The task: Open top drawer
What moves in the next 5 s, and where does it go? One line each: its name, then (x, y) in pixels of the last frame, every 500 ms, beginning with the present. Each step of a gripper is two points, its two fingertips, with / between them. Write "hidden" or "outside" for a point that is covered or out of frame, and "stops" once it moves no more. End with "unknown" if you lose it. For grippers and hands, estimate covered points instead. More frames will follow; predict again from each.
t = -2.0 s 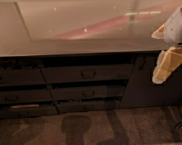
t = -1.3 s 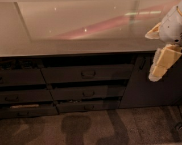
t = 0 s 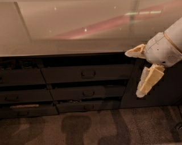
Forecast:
robot gripper: (125, 54)/(138, 97) (125, 54)/(137, 95) (124, 56)/(135, 94) (124, 59)/(134, 92) (124, 63)/(134, 91) (123, 63)/(133, 93) (122, 63)/(132, 98) (121, 62)/(131, 98) (120, 61)/(129, 98) (112, 57)/(121, 91) (105, 53)/(113, 84)

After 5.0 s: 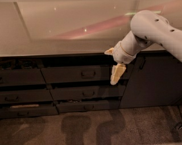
robot gripper: (105, 53)/(113, 84) (106, 59)/(114, 87) (106, 63)/(114, 90) (106, 65)/(114, 92) (105, 66)/(115, 96) (105, 66)/(115, 97) (106, 65)/(115, 95) (110, 60)/(118, 88) (111, 59)/(119, 85) (112, 60)/(118, 86) (112, 61)/(118, 86)

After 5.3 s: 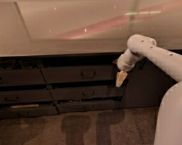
dark grey drawer: (88, 71) (88, 71) (88, 71) (88, 71) (88, 71) (88, 71) (88, 71) (88, 71) (88, 72) (88, 74) (88, 75)
robot gripper: (113, 62)/(118, 86) (114, 63)/(118, 89) (114, 63)/(117, 88) (114, 63)/(115, 81) (114, 63)/(114, 76) (114, 63)/(114, 76) (114, 63)/(114, 76) (114, 64)/(115, 75) (114, 65)/(115, 74) (114, 69)/(115, 74) (114, 70)/(115, 74)

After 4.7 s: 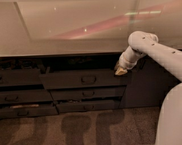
robot gripper: (114, 70)/(115, 74) (114, 70)/(115, 75) (115, 71)/(115, 76) (114, 75)/(115, 78) (115, 83)/(116, 86) (117, 104)/(118, 106) (117, 108)/(118, 111) (117, 100)/(118, 103) (118, 92)/(119, 95) (119, 85)/(120, 87) (121, 74)/(123, 76)

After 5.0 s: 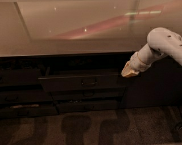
robot gripper: (121, 74)/(123, 76) (123, 72)/(124, 74) (122, 71)/(123, 73) (122, 69)/(124, 71) (122, 70)/(123, 72) (122, 71)/(123, 73) (121, 72)/(122, 75) (121, 70)/(122, 72) (123, 70)/(124, 73) (123, 71)/(124, 74) (123, 72)/(124, 75)

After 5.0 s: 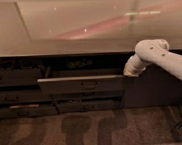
dark grey drawer: (88, 78) (88, 81) (88, 84) (89, 89) (89, 95) (89, 98) (90, 100) (90, 100) (90, 101) (90, 103) (90, 104)
green chip bag: (80, 63) (80, 66) (80, 69) (80, 74) (79, 80) (79, 83) (80, 86) (80, 86) (80, 87) (79, 88) (79, 89)
robot gripper: (123, 72)/(124, 75) (124, 75)/(125, 78) (124, 77)/(125, 80) (124, 84)/(125, 88) (125, 90)/(126, 94) (125, 97)/(127, 101) (125, 101)/(127, 105) (124, 98)/(126, 101) (121, 99)/(122, 102) (116, 101)/(118, 105) (112, 104)/(113, 108)

